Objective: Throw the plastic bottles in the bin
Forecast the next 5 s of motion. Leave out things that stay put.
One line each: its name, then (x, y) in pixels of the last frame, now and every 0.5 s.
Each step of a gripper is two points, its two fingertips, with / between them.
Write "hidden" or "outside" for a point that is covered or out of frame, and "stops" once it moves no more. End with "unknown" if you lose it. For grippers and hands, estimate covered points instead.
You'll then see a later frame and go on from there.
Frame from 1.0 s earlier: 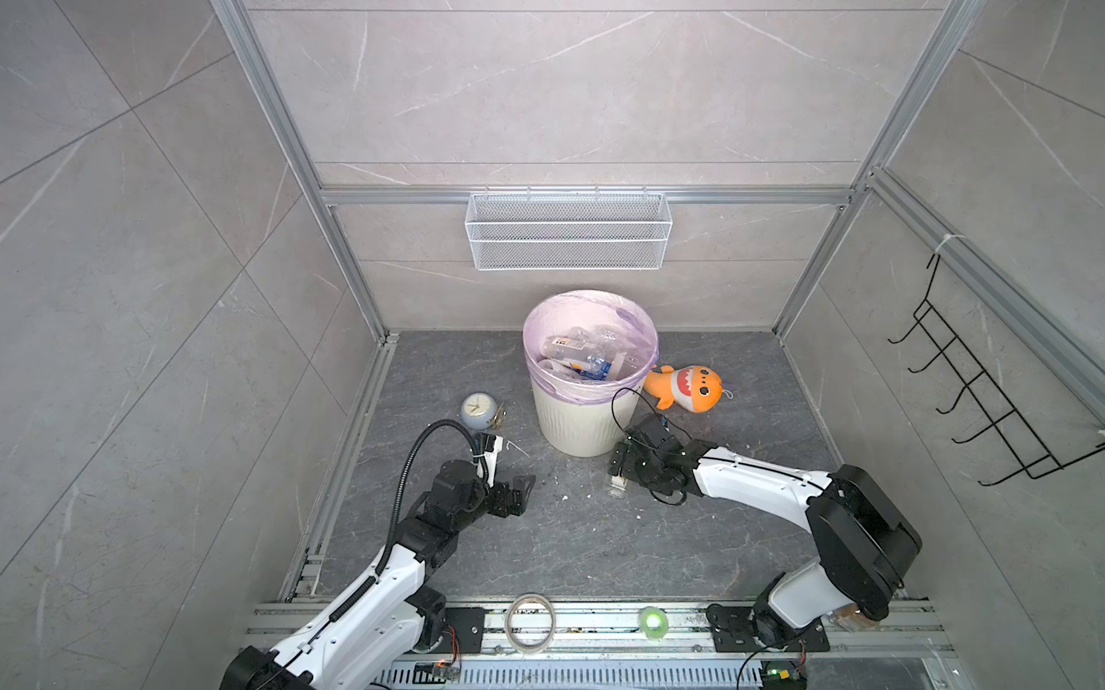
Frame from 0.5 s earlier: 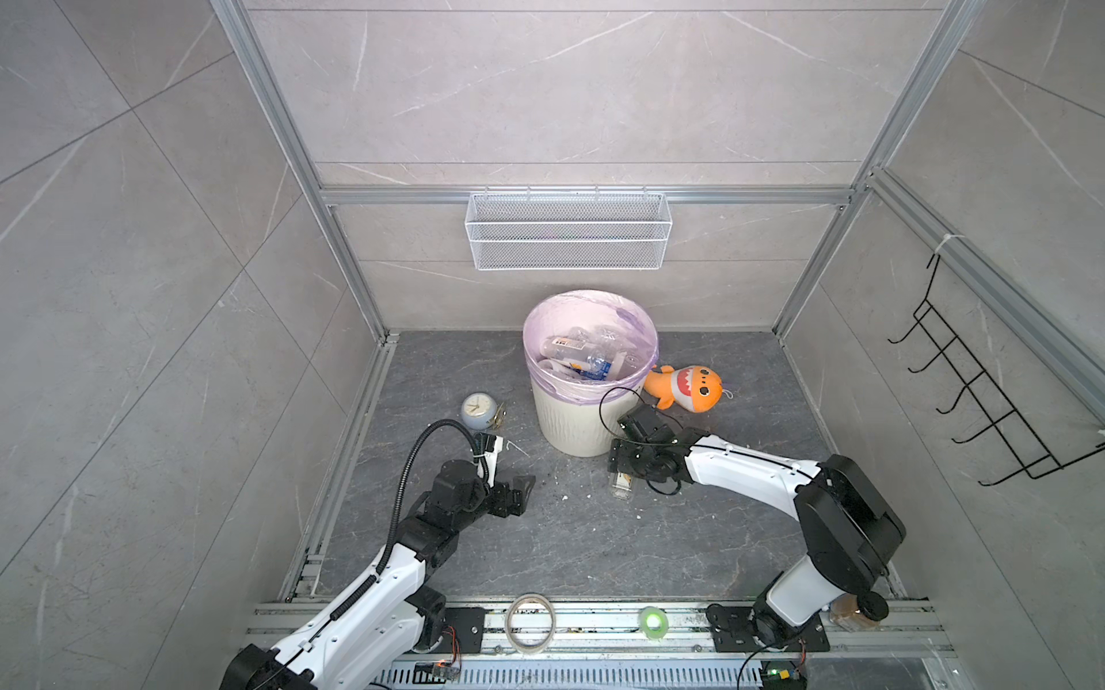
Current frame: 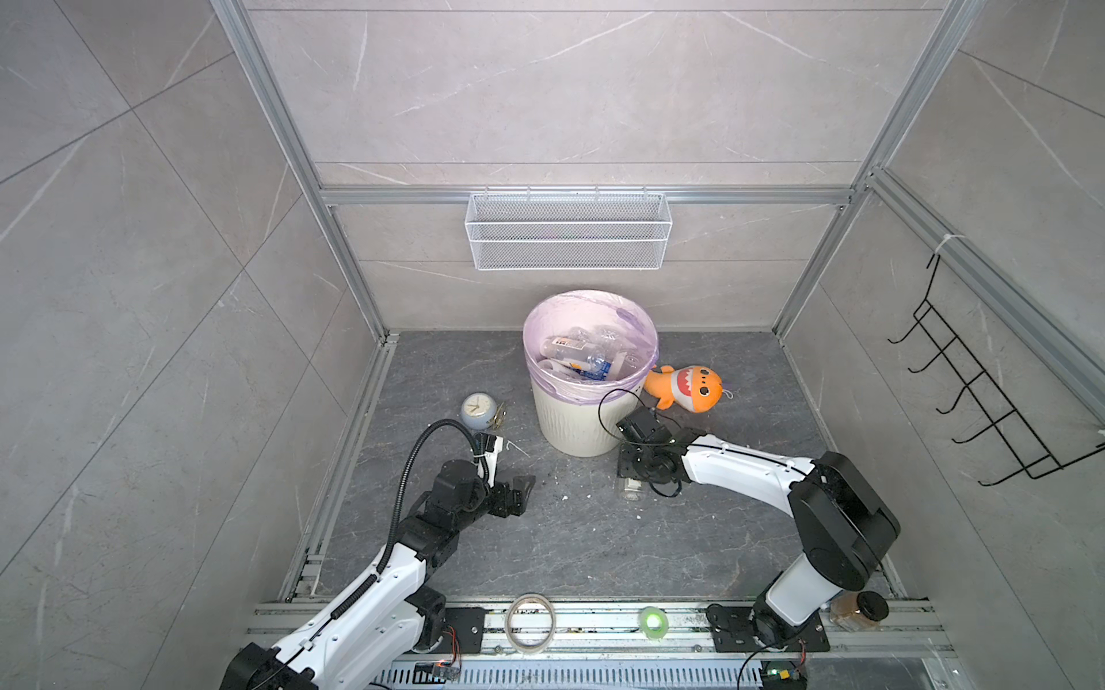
clear plastic bottle: (634, 471) (642, 478) (653, 488) (662, 445) (653, 399) (585, 355) (584, 364) stops
left gripper: (523, 509)/(533, 478) (523, 509)/(533, 478) (523, 509)/(533, 478) (523, 509)/(533, 478) (523, 509)/(533, 478) (523, 509)/(533, 478) (523, 508)/(533, 477) (522, 497)/(528, 466) (519, 472)/(519, 441) (509, 465)/(507, 435) (492, 473)/(492, 444)
right gripper: (620, 474)/(642, 473) (628, 483)/(651, 482) (641, 497)/(663, 495) (649, 457)/(676, 457) (646, 405)/(671, 399) (617, 333)/(618, 296) (659, 372)/(658, 333) (678, 404)/(681, 374) (697, 421)/(702, 394) (694, 442)/(698, 416) (689, 454)/(693, 427)

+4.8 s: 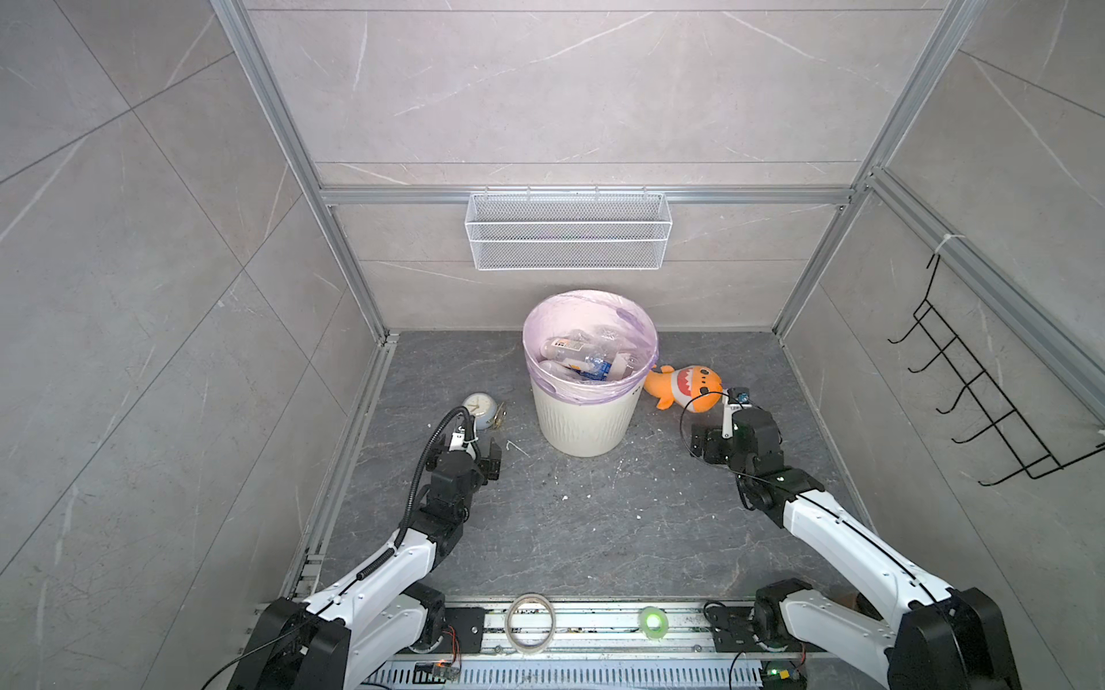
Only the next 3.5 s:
left gripper: (497, 474)/(499, 445) (483, 471)/(482, 442) (463, 469)/(461, 442) stops

